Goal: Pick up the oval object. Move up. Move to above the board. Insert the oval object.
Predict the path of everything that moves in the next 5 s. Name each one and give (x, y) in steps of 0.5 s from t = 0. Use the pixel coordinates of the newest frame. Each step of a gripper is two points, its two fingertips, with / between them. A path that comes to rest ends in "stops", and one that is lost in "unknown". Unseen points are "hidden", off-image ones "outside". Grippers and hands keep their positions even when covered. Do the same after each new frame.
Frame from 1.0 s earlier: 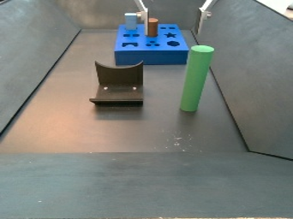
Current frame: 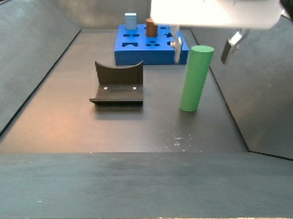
green oval peg: (196, 78) (196, 78) (196, 77) (200, 80) (207, 63) (213, 47) (213, 24) (201, 2) (180, 2) hidden hidden
gripper: (180, 61)/(220, 62) (190, 68)/(208, 69) (190, 68)/(208, 68) (194, 70)/(212, 70) (195, 60)/(214, 60) (204, 39)/(225, 40) (215, 5)/(239, 7) outside outside outside outside

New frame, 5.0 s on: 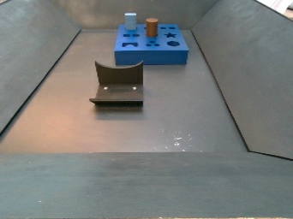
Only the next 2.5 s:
green oval peg: hidden (151, 1) (149, 5) (147, 8) (151, 9) (147, 14)
gripper: outside outside outside outside outside (140, 5)/(151, 5)

